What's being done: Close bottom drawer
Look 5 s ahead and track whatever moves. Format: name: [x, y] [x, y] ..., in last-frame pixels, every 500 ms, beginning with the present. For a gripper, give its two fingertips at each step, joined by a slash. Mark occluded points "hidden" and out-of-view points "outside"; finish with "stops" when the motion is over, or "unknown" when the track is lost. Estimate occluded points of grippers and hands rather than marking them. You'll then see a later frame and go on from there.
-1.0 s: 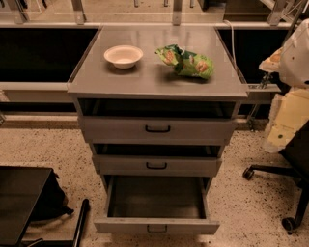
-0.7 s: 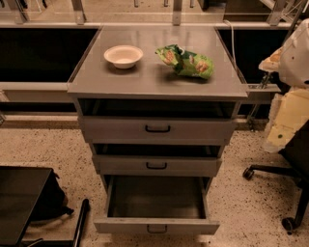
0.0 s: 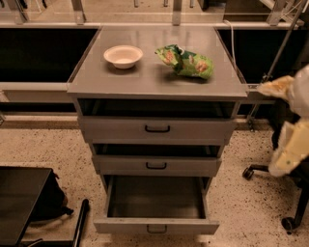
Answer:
robot gripper with yellow fingers: [258, 89]/[273, 173] [249, 134]/[261, 214] [237, 178]/[250, 245] [217, 211]/[226, 245] [207, 228]/[213, 245] [206, 237]/[211, 245] outside outside outside outside outside

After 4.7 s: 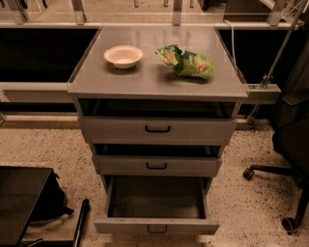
gray drawer with black handle: [156, 206] [156, 206] [156, 206] [156, 206] [156, 202] [157, 199] [157, 198] [157, 198] [157, 198] [157, 196] [157, 193]
robot gripper with yellow fingers: outside outside outside [202, 231]/[205, 245] [223, 219]/[222, 245] [222, 219]/[221, 245] [216, 226]/[217, 245] [212, 222]/[214, 245] [208, 218]/[209, 245] [204, 215]/[206, 245] [203, 212]/[204, 245]

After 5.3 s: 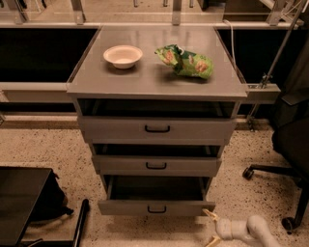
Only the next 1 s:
gray drawer with black handle: [156, 192] [156, 184] [156, 181]
robot gripper with yellow fingers: [203, 209]/[204, 245] [205, 203]/[203, 241] [205, 201]/[202, 237]

